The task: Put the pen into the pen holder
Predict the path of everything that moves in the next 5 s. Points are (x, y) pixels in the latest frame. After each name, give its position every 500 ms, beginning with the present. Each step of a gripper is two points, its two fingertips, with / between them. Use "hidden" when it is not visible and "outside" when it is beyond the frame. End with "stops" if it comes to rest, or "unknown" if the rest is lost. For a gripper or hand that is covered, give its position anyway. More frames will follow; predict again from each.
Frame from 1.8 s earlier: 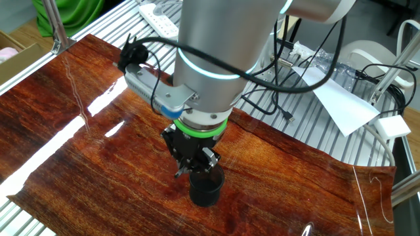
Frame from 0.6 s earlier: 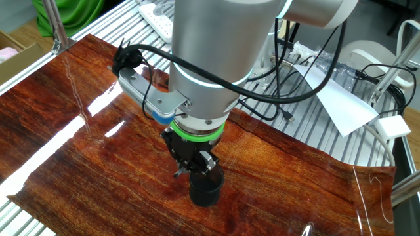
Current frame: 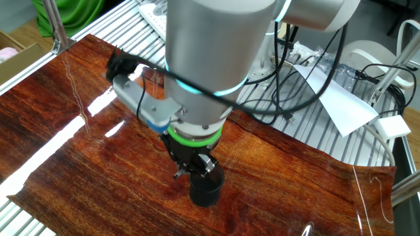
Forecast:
black and grey pen: (185, 168) (185, 168) (185, 167) (185, 168) (185, 170) (184, 179) (182, 185) (180, 190) (177, 196) (177, 194) (179, 192)
robot gripper: (181, 170)/(185, 173) (181, 170)/(185, 173) (181, 169)/(185, 173) (180, 170)/(184, 173) (180, 172)/(184, 176) (179, 182)/(183, 186) (177, 188)/(181, 192) (175, 194)/(179, 197) (173, 200)/(177, 203) (173, 198)/(177, 201) (174, 197)/(178, 200)

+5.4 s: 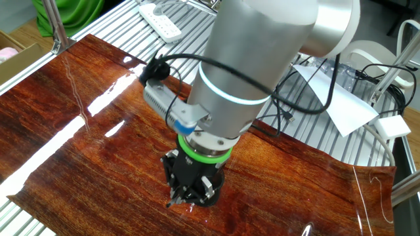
black and grey pen: (179, 194) (180, 191) (181, 193) (183, 193) (184, 191) (185, 189) (186, 187) (187, 186) stops
robot gripper: (174, 199)/(178, 202) (175, 196)/(179, 199) (176, 198)/(181, 201) (178, 199)/(182, 202) (178, 197)/(183, 200) (179, 195)/(184, 198) (181, 192)/(185, 196) (181, 191)/(186, 194) stops

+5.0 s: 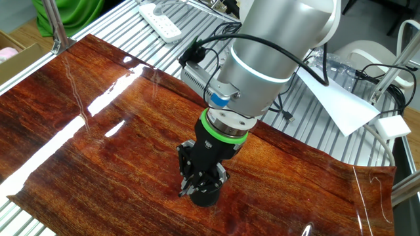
black and grey pen: (190, 185) (190, 188) (191, 189) (192, 189) (197, 186) (200, 185) stops
robot gripper: (184, 190)/(188, 193) (185, 192)/(189, 196) (185, 194)/(190, 198) (186, 194)/(190, 198) (183, 191)/(191, 199) (182, 187)/(188, 194) (181, 183)/(185, 186) (174, 176)/(178, 179) (167, 168)/(170, 170) (165, 158)/(169, 161) (163, 163)/(167, 166)

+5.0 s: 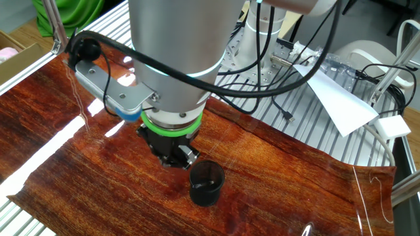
robot gripper: (163, 163)/(167, 166) (156, 167)/(159, 170) (150, 170)/(153, 173) stops

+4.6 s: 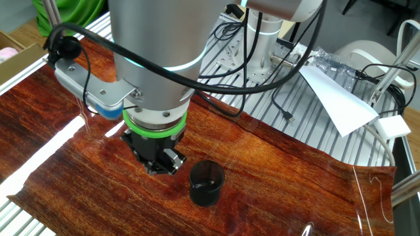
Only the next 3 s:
robot gripper: (149, 171)/(152, 174) (150, 170)/(153, 173) (149, 171)/(152, 173) (150, 166)/(153, 168) (155, 148)/(158, 151) (159, 140)/(163, 143) (159, 140)/(163, 142)

